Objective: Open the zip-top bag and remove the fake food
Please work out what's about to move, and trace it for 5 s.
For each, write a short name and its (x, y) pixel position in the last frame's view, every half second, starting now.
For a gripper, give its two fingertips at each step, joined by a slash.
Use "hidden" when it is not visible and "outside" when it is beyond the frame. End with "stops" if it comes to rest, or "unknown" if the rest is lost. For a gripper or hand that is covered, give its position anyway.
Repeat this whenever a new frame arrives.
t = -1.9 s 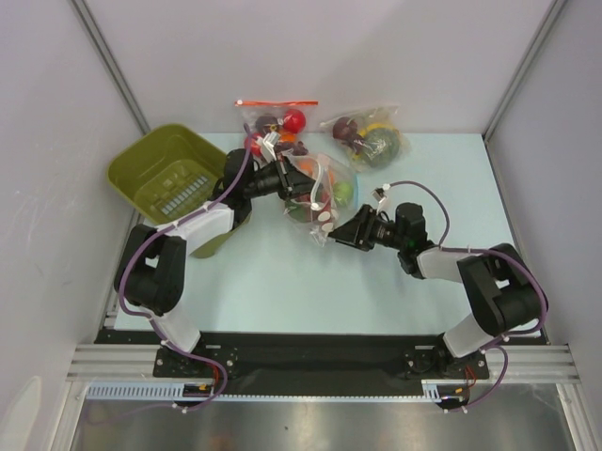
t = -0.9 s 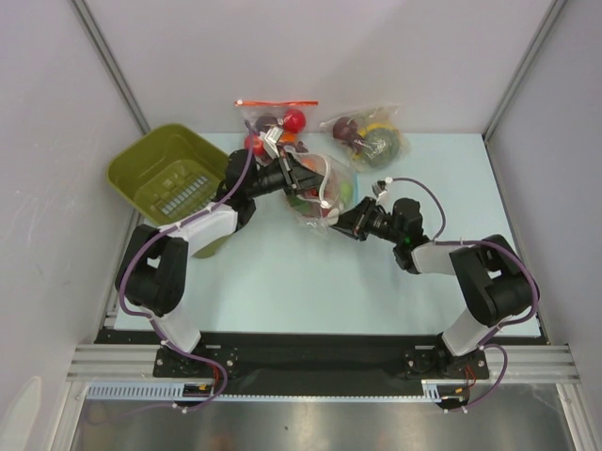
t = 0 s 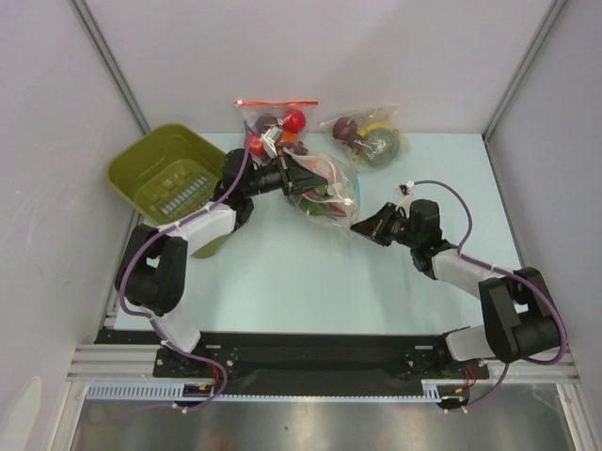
clear zip-top bag with white dots: (322, 193) (322, 195) (322, 195) (322, 195) (322, 194) (321, 193) (322, 193) (323, 194) (320, 201) (317, 208) (316, 213)
bunch of red fake fruit with green leaves: (321, 203) (322, 206) (319, 205) (318, 205) (318, 206) (318, 206) (318, 206) (318, 207) (317, 212) (315, 218) (312, 222)
robot's left gripper: (326, 179)/(326, 179) (327, 181)/(327, 181) (327, 183)/(327, 183) (326, 178)/(326, 178) (329, 178)/(329, 178) (329, 177)/(329, 177) (325, 172)/(325, 172) (320, 172)/(320, 172) (321, 181)/(321, 181) (327, 191)/(327, 191) (326, 192)/(326, 192)
robot's right gripper: (353, 227)/(353, 227) (355, 230)/(355, 230) (358, 230)/(358, 230) (344, 236)/(362, 237) (331, 234)/(352, 231) (331, 233)/(347, 230) (342, 238)/(342, 238) (351, 243)/(351, 243) (347, 251)/(363, 249) (341, 204)/(360, 201) (337, 218)/(340, 217)

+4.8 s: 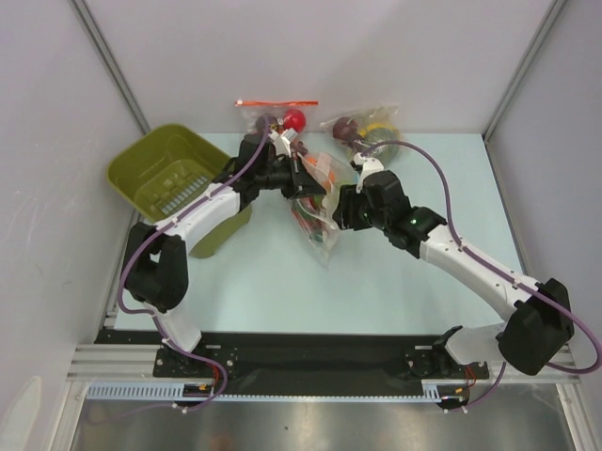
clear zip-top bag with white dots: (316, 211) (316, 216) (312, 220) (307, 222) (306, 225) (308, 227) (314, 228) (312, 227) (314, 225) (317, 229) (318, 235)
bunch of red fake fruit with green leaves: (312, 221) (313, 224) (310, 227) (305, 230) (304, 232) (306, 235) (310, 235) (310, 233) (311, 232) (313, 234) (314, 239)
robot's left gripper: (326, 192)/(326, 192) (327, 195)/(327, 195) (321, 206)/(321, 206) (314, 206)/(314, 206) (314, 207)/(314, 207) (313, 211)/(313, 211) (313, 228)/(313, 228) (303, 229)/(303, 229) (298, 231)/(298, 231) (299, 236)/(299, 236) (305, 240)/(305, 240)
robot's right gripper: (334, 215)/(347, 213) (334, 226)/(334, 226) (337, 228)/(347, 226) (310, 197)/(326, 191) (293, 217)/(307, 211) (310, 213)/(310, 213) (334, 200)/(334, 200) (331, 198)/(331, 198) (334, 190)/(334, 190) (331, 191)/(340, 190) (319, 201)/(335, 194)

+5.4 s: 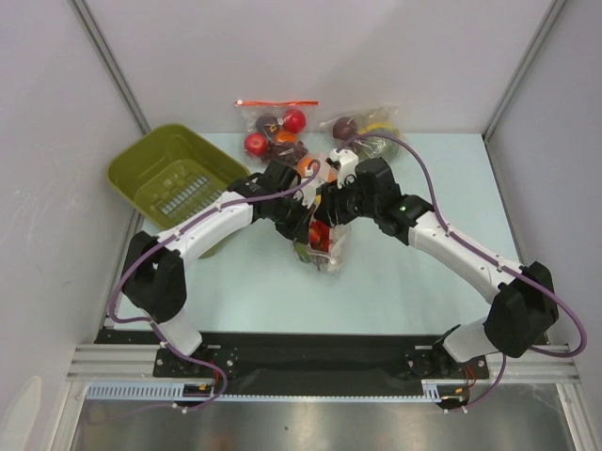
clear zip-top bag with white dots: (320, 239) (321, 241) (328, 244) (323, 247) (312, 249) (326, 234) (323, 242) (324, 241) (328, 239) (329, 241) (331, 244)
bunch of red fake fruit with green leaves: (316, 242) (319, 244) (325, 247) (318, 250) (306, 252) (327, 238) (328, 250) (330, 247) stops
robot's left gripper: (308, 242)/(308, 242) (308, 244)/(308, 244) (312, 245)/(312, 245) (326, 237)/(326, 237) (335, 211)/(335, 211) (336, 212)/(336, 212) (340, 219)/(340, 219) (338, 210)/(345, 215) (295, 188)/(315, 198) (293, 228)/(311, 235) (307, 241)/(307, 241)
robot's right gripper: (315, 214)/(327, 207) (322, 210)/(322, 210) (340, 203)/(340, 203) (335, 210)/(335, 210) (331, 223)/(331, 223) (338, 215)/(358, 210) (329, 232)/(349, 227) (336, 236)/(347, 234) (342, 238)/(354, 236) (345, 241)/(358, 239) (341, 201)/(361, 196)

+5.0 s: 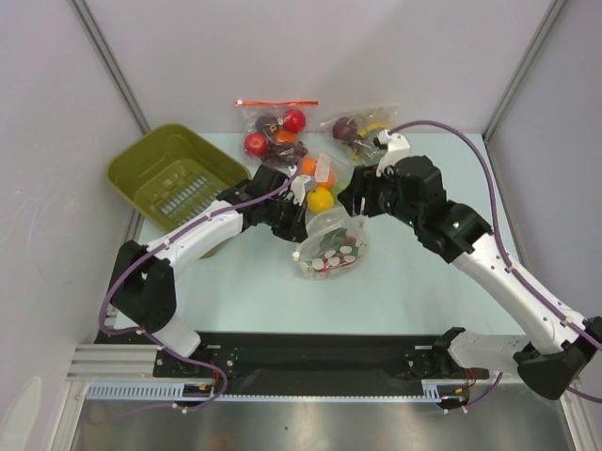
robot's right gripper: (339, 195)/(358, 191) (317, 222)/(334, 216) (318, 250)/(334, 243) (309, 252)/(327, 240) (312, 230)/(331, 219) (308, 240)/(318, 234) (309, 249)/(324, 240) (306, 246)/(324, 237) (319, 250)/(319, 250) (331, 227)/(331, 227) (328, 212)/(328, 212)

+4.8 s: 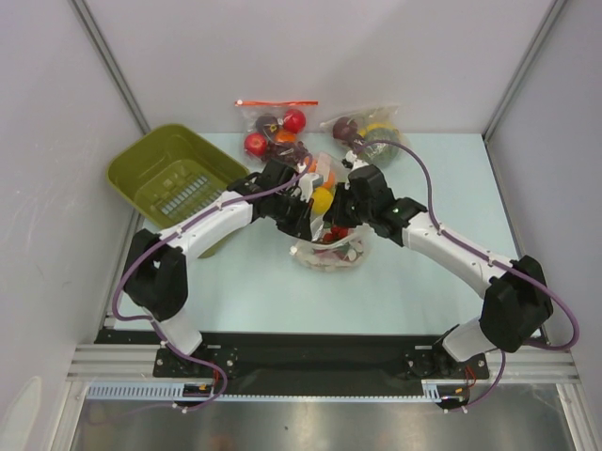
bunch of red fake fruit with green leaves: (334, 241) (333, 242) (337, 245) (339, 248) (337, 249) (334, 249) (333, 249) (334, 250) stops
robot's left gripper: (310, 239)/(310, 239) (305, 242)/(307, 243) (308, 247)/(309, 248) stops
robot's right gripper: (326, 217)/(326, 217) (332, 207)/(332, 207) (327, 217)/(327, 217) (308, 232)/(322, 227) (309, 240)/(324, 231) (308, 242)/(321, 233) (314, 248)/(326, 240) (321, 253)/(334, 244) (317, 263)/(329, 253) (313, 268)/(324, 256) (315, 260)/(326, 247)

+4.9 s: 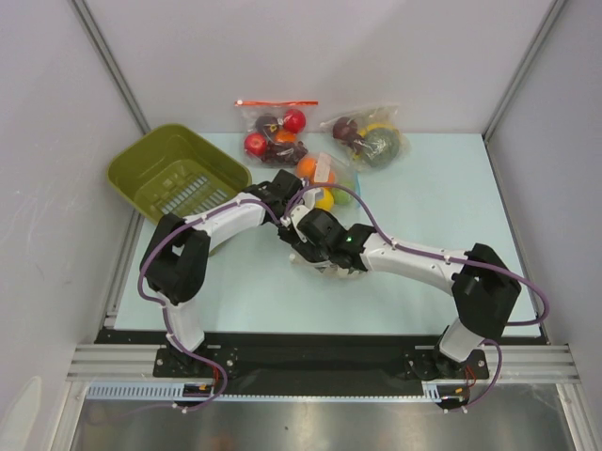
clear zip-top bag with white dots: (331, 253) (332, 254) (336, 253) (341, 250) (346, 245) (352, 248) (358, 243) (344, 234) (335, 231) stops
bunch of red fake fruit with green leaves: (335, 254) (335, 253) (335, 251) (337, 245) (338, 231) (337, 223) (335, 213) (327, 203) (325, 202) (331, 206) (332, 215)
robot's left gripper: (307, 250)/(311, 251) (304, 249)/(308, 250) (310, 245)/(316, 248) (314, 242)/(321, 245) (312, 241)/(322, 246) (315, 239)/(325, 244) (320, 235)/(332, 241) (305, 213)/(325, 221) (286, 196)/(307, 208) (280, 204)/(299, 223) (318, 167)/(336, 191)
robot's right gripper: (315, 260)/(326, 247) (317, 251)/(317, 251) (330, 245)/(330, 245) (329, 211)/(329, 211) (342, 187)/(342, 187) (341, 184)/(341, 184) (338, 169)/(338, 169) (342, 161)/(342, 161) (344, 164)/(344, 164) (346, 171)/(346, 171) (343, 178)/(343, 178)

